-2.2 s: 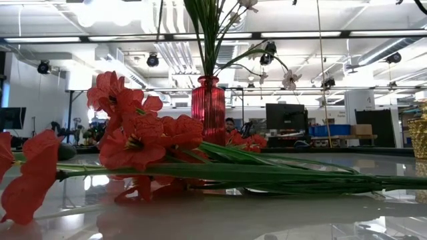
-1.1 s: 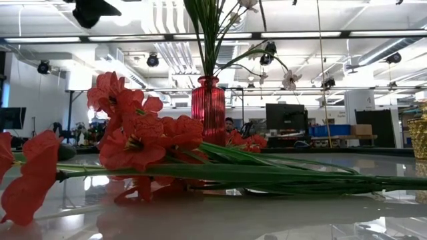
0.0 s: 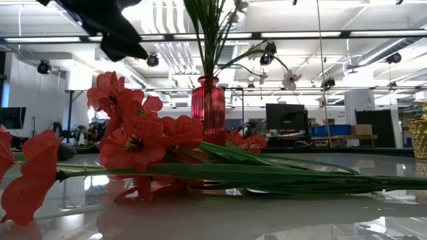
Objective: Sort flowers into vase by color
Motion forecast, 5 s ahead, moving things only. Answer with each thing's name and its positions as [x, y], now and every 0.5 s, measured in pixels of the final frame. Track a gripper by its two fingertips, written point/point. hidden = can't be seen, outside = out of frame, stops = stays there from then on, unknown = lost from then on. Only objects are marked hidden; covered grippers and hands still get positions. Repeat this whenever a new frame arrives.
red ribbed glass vase: [208, 120] [208, 120] [209, 120] [209, 120] [207, 120] [209, 121] [209, 122] [218, 122] [223, 123] stops
white flower bunch: [220, 50] [220, 50] [221, 51] [221, 51] [218, 51] [218, 53] [217, 53] [224, 52] [229, 51] stops
white flower bunch: [217, 7] [216, 9] [214, 12] [213, 13] [209, 16] [207, 22] [207, 31] [214, 35] [220, 35] [222, 36] [223, 37]
robot's left gripper: [145, 56]/[138, 43] [174, 74]/[173, 64] [193, 93]/[194, 85] [196, 90]/[197, 81] [196, 91]/[198, 82] [198, 93]/[201, 85] [197, 91]/[200, 83] [172, 74]/[172, 65] [160, 56]/[160, 48] [142, 46]/[141, 37] [124, 42]/[122, 33]
robot's right gripper: outside outside outside outside outside outside [220, 2]/[220, 2] [220, 14]/[220, 14] outside/[228, 1] outside outside

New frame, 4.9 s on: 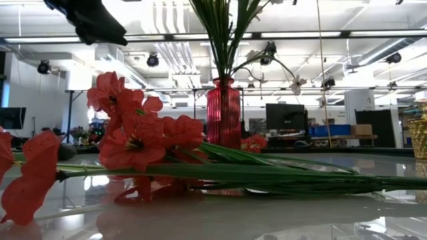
red flower bunch: [180, 160] [180, 160] [181, 160] [188, 161] [206, 161] [246, 98] [310, 11] [347, 13] [361, 17] [372, 23] [373, 25]
robot's left gripper: [126, 43]/[124, 34] [118, 43]/[116, 34] [117, 44]/[113, 34] [116, 46]/[112, 36] [114, 47]/[110, 37] [110, 44]/[105, 33] [112, 42]/[108, 35] [117, 53]/[113, 47] [133, 60]/[131, 56] [150, 63]/[150, 60] [164, 70]/[166, 67]
robot's right gripper: outside outside/[318, 10] [211, 34]/[243, 78] [171, 99]/[215, 119] [235, 132]/[252, 139] [257, 60]/[257, 61] outside [344, 19]/[344, 20] [353, 21]/[353, 21] [368, 30]/[368, 30] [368, 31]/[368, 31]

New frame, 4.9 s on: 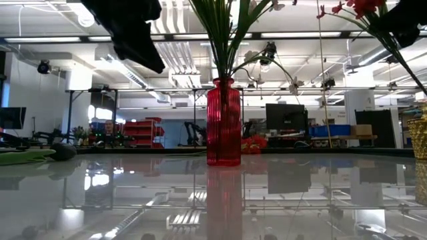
red flower bunch: [374, 24] [372, 27] [369, 24] [370, 28] [367, 37] [366, 40] [367, 50] [367, 56] stops
yellow textured glass vase: [423, 133] [423, 133] [423, 133] [423, 133] [423, 133] [418, 134] [410, 134] [405, 135] stops
robot's left gripper: [160, 71]/[161, 68] [171, 67]/[173, 64] [171, 66]/[174, 63] [171, 66]/[173, 63] [171, 66]/[174, 63] [171, 66]/[173, 63] [171, 66]/[174, 63] [162, 42]/[164, 39] [138, 62]/[142, 59] [175, 106]/[177, 105] [178, 129]/[189, 128]
robot's right gripper: [368, 30]/[368, 31] [365, 32]/[365, 33] [360, 31]/[360, 31] [365, 35]/[365, 36] [360, 45]/[360, 45] [356, 44]/[357, 44] [352, 56]/[353, 56] [367, 65]/[371, 71] [421, 42]/[420, 61] outside outside

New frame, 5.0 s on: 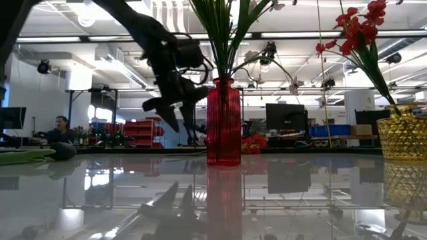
red flower bunch: [230, 145] [230, 145] [230, 145] [230, 146] [229, 146] [228, 146] [233, 135] [218, 135] [202, 145] stops
robot's left gripper: [178, 129]/[189, 128] [187, 138]/[199, 138] [192, 151]/[204, 151] [202, 151]/[209, 151] [207, 145]/[220, 146] [209, 155]/[222, 157] [205, 151]/[206, 151] [206, 64]/[206, 64] [184, 50]/[184, 50] [182, 111]/[192, 108] [186, 148]/[202, 147]

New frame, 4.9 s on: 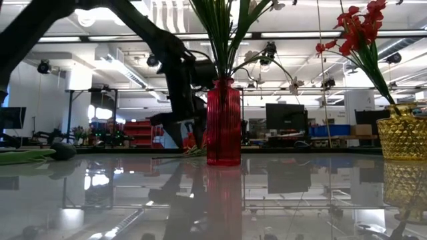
red flower bunch: [199, 145] [200, 145] [212, 114] [200, 37] [173, 7] [159, 2] hidden hidden hidden [397, 5] [398, 10]
robot's left gripper: [182, 146]/[197, 145] [192, 155]/[202, 155] [199, 130]/[199, 130] [200, 37]/[200, 37] outside outside outside outside outside outside outside

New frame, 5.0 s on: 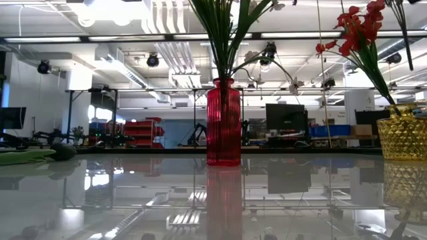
red flower bunch: [398, 10] [385, 21] [375, 32] [376, 40] [381, 46] [387, 48] [391, 50] stops
dark tulip with green leaves: [33, 155] [33, 155] [33, 155] [33, 155] [33, 155] [33, 155] [37, 153] [54, 141] [72, 129] hidden hidden
robot's left gripper: outside outside [144, 26]/[150, 15] [125, 55]/[133, 46] [100, 79]/[108, 71] [63, 90]/[75, 86] [30, 105]/[44, 105] [15, 146]/[29, 149] [49, 157]/[52, 158] [141, 48]/[141, 48] outside
robot's right gripper: outside [358, 14]/[358, 14] [356, 22]/[356, 22] [355, 28]/[357, 34] [392, 13]/[392, 32] outside/[409, 7] outside outside outside outside outside

